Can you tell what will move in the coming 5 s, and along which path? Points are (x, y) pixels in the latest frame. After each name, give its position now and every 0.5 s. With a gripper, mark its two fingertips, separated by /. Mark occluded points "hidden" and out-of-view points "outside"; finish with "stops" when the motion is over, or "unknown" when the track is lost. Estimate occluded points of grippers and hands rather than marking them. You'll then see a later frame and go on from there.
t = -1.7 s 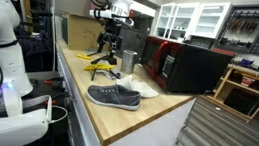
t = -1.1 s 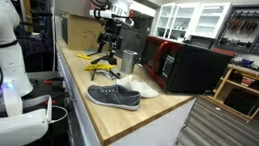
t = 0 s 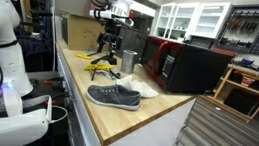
gripper: (111, 57)/(100, 53) (109, 60)/(99, 55) (107, 61)/(98, 57) (103, 64)/(93, 60) (97, 68)/(85, 64) (96, 69)/(83, 65) (96, 69)/(83, 65) (98, 68)/(85, 65) (93, 67)/(80, 64) (91, 61)/(77, 58) (88, 60)/(75, 58)

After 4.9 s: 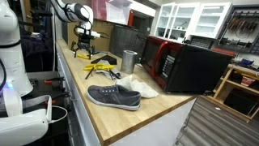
yellow T-handle hex key: (93, 69) (93, 69) (93, 69) (93, 69) (93, 69) (93, 69) (93, 69) (94, 69) (95, 69) (98, 69) (100, 69)
gripper: (89, 60)/(76, 58) (86, 61)/(73, 59) (85, 62)/(73, 59) (86, 64)/(73, 60) (87, 65)/(74, 61) (86, 67)/(72, 63) (84, 72)/(70, 67) (87, 75)/(72, 71) (91, 76)/(77, 73) (96, 76)/(81, 73) (99, 74)/(85, 72)

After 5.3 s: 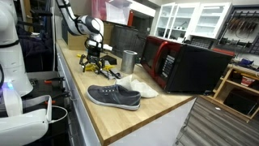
yellow T-handle hex key: (91, 69) (91, 68) (90, 66) (89, 65) (87, 64) (86, 62) stops
yellow T-handle hex key: (101, 70) (103, 70) (105, 70) stops
yellow T-handle hex key: (96, 68) (95, 67) (94, 67) (93, 66) (91, 65) (90, 65) stops
gripper: (98, 74)/(85, 72) (97, 73)/(84, 71) (94, 70)/(81, 68) (89, 69)/(83, 68) (86, 68)/(85, 68) (85, 67)/(85, 67) (84, 62)/(84, 62) (85, 58)/(84, 58) (86, 56)/(86, 56) stops

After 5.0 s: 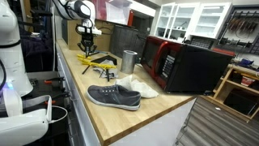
yellow T-handle hex key: (85, 61) (86, 62) (86, 62) (86, 62) (86, 62) (86, 62) (86, 62) (86, 62) (86, 60) (87, 55) (92, 48)
gripper: (88, 58)/(87, 58) (91, 56)/(90, 56) (91, 56)/(85, 56) (90, 57)/(78, 57) (91, 58)/(79, 56) (90, 59)/(79, 58) (88, 61)/(83, 61) (87, 62)/(86, 62) (87, 60)/(86, 60) (87, 54)/(87, 54) (90, 47)/(89, 47)

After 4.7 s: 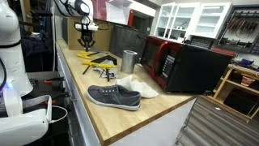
yellow T-handle hex key: (87, 53) (94, 45) (101, 36) (109, 31) (117, 31) (121, 31) (124, 33) (128, 39) (130, 44) (130, 47) (131, 50)
gripper: (88, 52)/(87, 52) (93, 44)/(92, 44) (102, 38)/(101, 38) (110, 31)/(109, 31) (118, 33)/(117, 33) (122, 31)/(122, 31) (125, 35)/(124, 35) (128, 39)/(128, 40) (131, 45)/(131, 46) (131, 50)/(131, 50) (131, 52)/(130, 52)

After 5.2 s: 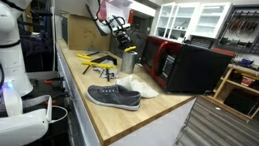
yellow T-handle hex key: (131, 52) (129, 52) (127, 53) (124, 53) (121, 52) (119, 52) (121, 52) stops
silver metal can: (129, 62) (128, 62) (126, 62) (125, 61) (122, 60) stops
gripper: (131, 52)/(130, 52) (131, 51)/(130, 51) (133, 50)/(127, 52) (133, 47)/(122, 50) (130, 47)/(118, 49) (127, 46)/(116, 49) (125, 44)/(120, 47) (118, 43)/(117, 43) (111, 40)/(104, 42) (107, 37)/(96, 36) (104, 37)/(92, 34)

